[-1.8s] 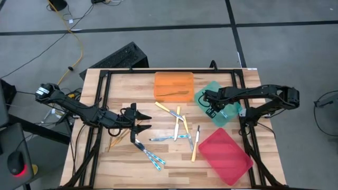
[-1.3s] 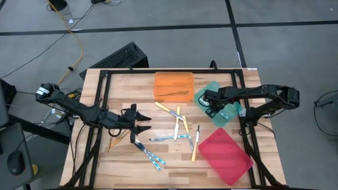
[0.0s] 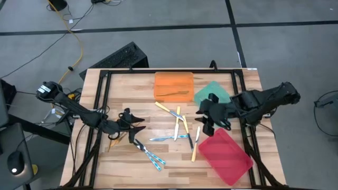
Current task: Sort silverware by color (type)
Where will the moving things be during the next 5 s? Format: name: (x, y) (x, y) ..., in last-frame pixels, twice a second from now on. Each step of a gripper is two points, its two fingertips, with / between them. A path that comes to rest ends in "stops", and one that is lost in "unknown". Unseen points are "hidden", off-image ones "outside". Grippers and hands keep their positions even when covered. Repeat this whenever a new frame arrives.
robot's left gripper: (145, 121)/(147, 126) (151, 104)/(152, 110) (147, 88)/(147, 93) (147, 90)/(147, 95) (148, 101)/(146, 105) (147, 86)/(147, 90) (142, 68)/(142, 74) (137, 55)/(137, 59) (142, 40)/(142, 43) (147, 31)/(148, 34) (148, 51)/(149, 54)
robot's right gripper: (195, 120)/(196, 114) (196, 104)/(199, 98) (190, 94)/(192, 88) (181, 94)/(182, 89) (175, 98)/(177, 93) (190, 89)/(192, 84) (205, 75)/(207, 69) (206, 73)/(208, 67) (210, 76)/(212, 71) (214, 64)/(216, 60) (198, 76)/(200, 73)

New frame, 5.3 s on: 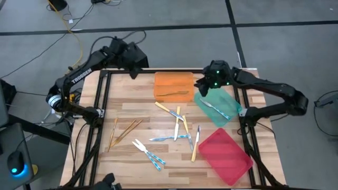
cream-handled knife: (169, 111) (169, 111) (169, 111) (169, 111) (169, 111) (169, 112) (169, 114) (170, 113) (172, 108) (173, 97) (173, 82)
robot's left gripper: (140, 66)/(143, 70) (156, 88)/(158, 92) (165, 97)/(166, 103) (172, 105)/(171, 110) (173, 110)/(171, 116) (170, 110)/(169, 115) (168, 115)/(168, 116) (168, 115)/(168, 116) (171, 112)/(171, 113) (173, 86)/(173, 86) (175, 75)/(175, 77)
robot's right gripper: (193, 86)/(195, 83) (198, 93)/(200, 89) (199, 97)/(200, 93) (196, 100)/(197, 96) (196, 101)/(197, 97) (196, 101)/(197, 97) (195, 101)/(196, 97) (195, 101)/(196, 97) (194, 98)/(195, 94) (195, 86)/(196, 81) (191, 81)/(191, 74)

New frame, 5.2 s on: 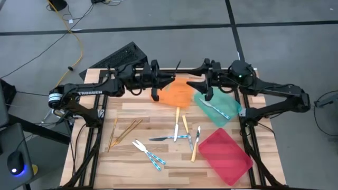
cream-handled knife: (174, 75) (173, 77) (174, 78) (178, 77) (192, 74) (206, 96) (218, 132) (223, 155) (227, 162) (227, 158) (229, 152)
robot's left gripper: (175, 77)/(175, 78) (177, 79)/(177, 80) (177, 79)/(177, 80) (177, 79)/(178, 80) (175, 81)/(176, 85) (171, 83)/(173, 87) (169, 84)/(171, 89) (168, 82)/(169, 86) stops
robot's right gripper: (186, 82)/(186, 72) (175, 79)/(176, 67) (173, 77)/(173, 69) (173, 75)/(173, 73) (183, 67)/(184, 66) (205, 92)/(206, 91) (212, 128)/(213, 127) (221, 147)/(223, 147) (221, 151)/(223, 150) (221, 152)/(223, 151) (219, 146)/(226, 143)

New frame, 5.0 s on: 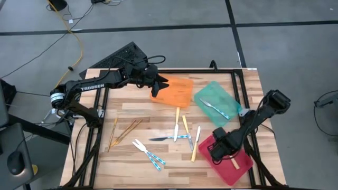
robot's left gripper: (168, 81)/(169, 85) (167, 82)/(168, 85) (162, 82)/(164, 85) (166, 84)/(168, 87) (162, 95)/(164, 99) (151, 117)/(153, 121) (147, 119)/(150, 122) (139, 118)/(142, 121) (136, 122)/(139, 125) (134, 124)/(135, 125) (139, 124)/(139, 124)
robot's right gripper: (219, 146)/(226, 143) (213, 135)/(219, 132) (210, 109)/(215, 105) (204, 92)/(208, 86) (197, 88)/(201, 82) (191, 93)/(194, 87) (185, 100)/(187, 94) stops

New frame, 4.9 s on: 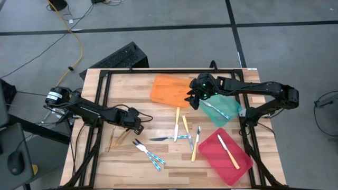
gold knife: (129, 132) (135, 127) (142, 122) (148, 109) (155, 88) (162, 76) (169, 79) (174, 80) (174, 80) (173, 81) (171, 86)
robot's left gripper: (137, 124)/(137, 124) (144, 121)/(144, 121) (150, 115)/(150, 115) (157, 98)/(157, 98) (160, 71)/(160, 71) (161, 63)/(161, 63) (169, 66)/(169, 66) (175, 69)/(175, 69) (174, 69)/(174, 69) (178, 74)/(179, 74) (180, 83)/(180, 83)
robot's right gripper: (184, 100)/(187, 94) (184, 99)/(187, 94) (183, 99)/(186, 93) (183, 98)/(185, 93) (183, 98)/(185, 93) (183, 98)/(185, 93) (186, 91)/(189, 86) (197, 88)/(198, 82) (198, 92)/(199, 86) stops

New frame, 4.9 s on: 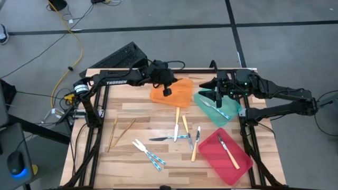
gold knife: (170, 84) (174, 90) (172, 96) (171, 99) stops
robot's left gripper: (177, 81)/(177, 81) (184, 90)/(184, 91) (182, 96)/(182, 96) (180, 96)/(179, 97) (180, 94)/(179, 95) (187, 81)/(187, 83) (191, 77)/(191, 80) (188, 93)/(187, 96) (170, 118)/(170, 121) (149, 117)/(151, 118) (143, 123)/(145, 124)
robot's right gripper: (198, 92)/(199, 86) (198, 92)/(199, 86) (198, 93)/(199, 87) (198, 93)/(199, 87) (198, 93)/(199, 87) (206, 91)/(206, 84) (223, 88)/(223, 80) (233, 92)/(232, 85) stops

